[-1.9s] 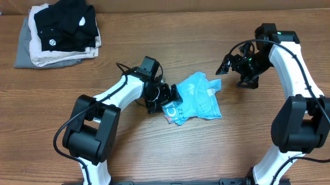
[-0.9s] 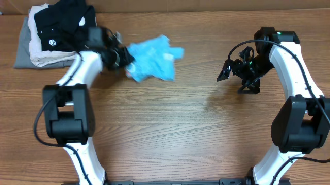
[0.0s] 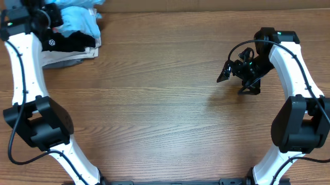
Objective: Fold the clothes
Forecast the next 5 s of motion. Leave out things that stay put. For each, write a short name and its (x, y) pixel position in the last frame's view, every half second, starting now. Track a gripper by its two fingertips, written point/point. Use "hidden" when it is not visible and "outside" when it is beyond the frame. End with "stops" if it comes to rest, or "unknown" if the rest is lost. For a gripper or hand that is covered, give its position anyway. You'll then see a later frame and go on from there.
light blue t-shirt: (76, 16) (96, 12) (109, 8) (82, 12) (76, 18) (70, 24) (66, 21) (65, 21) stops
robot's left gripper: (54, 14)/(56, 13) (71, 7)/(72, 7) outside (56, 25)/(57, 24) (12, 39)/(25, 27) (47, 10)/(51, 7) (63, 12)/(63, 12) (50, 6)/(50, 6) (33, 2)/(33, 2) (37, 22)/(38, 22) outside
robot's right gripper: (218, 82)/(238, 93) (218, 82)/(238, 93) (219, 82)/(239, 92) (219, 83)/(239, 93) (213, 84)/(234, 93) (212, 83)/(233, 93) (212, 83)/(233, 93) (206, 86)/(227, 95) stops

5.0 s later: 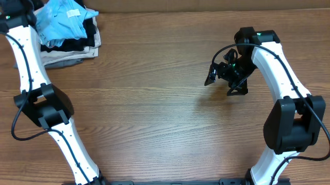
robot's left gripper: outside (65, 7)/(66, 7) (45, 4)/(47, 3) (43, 18)/(45, 17) (41, 18)/(45, 16) outside (49, 15)/(77, 3) stops
robot's right gripper: (205, 85)/(227, 94) (205, 86)/(227, 95) (205, 85)/(227, 94) (205, 85)/(227, 93) (208, 82)/(228, 91) (231, 74)/(257, 84) (244, 110)/(272, 122) (244, 112)/(272, 124) (244, 77)/(269, 82) (239, 94)/(263, 92) (233, 103)/(256, 102)

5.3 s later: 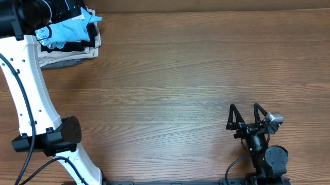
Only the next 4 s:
robot's left gripper: (49, 15)/(77, 3) (49, 15)/(77, 3) (49, 16)/(77, 4) (63, 37)/(92, 28) (75, 84)/(104, 80) (79, 103)/(107, 100) (82, 111)/(109, 108) stops

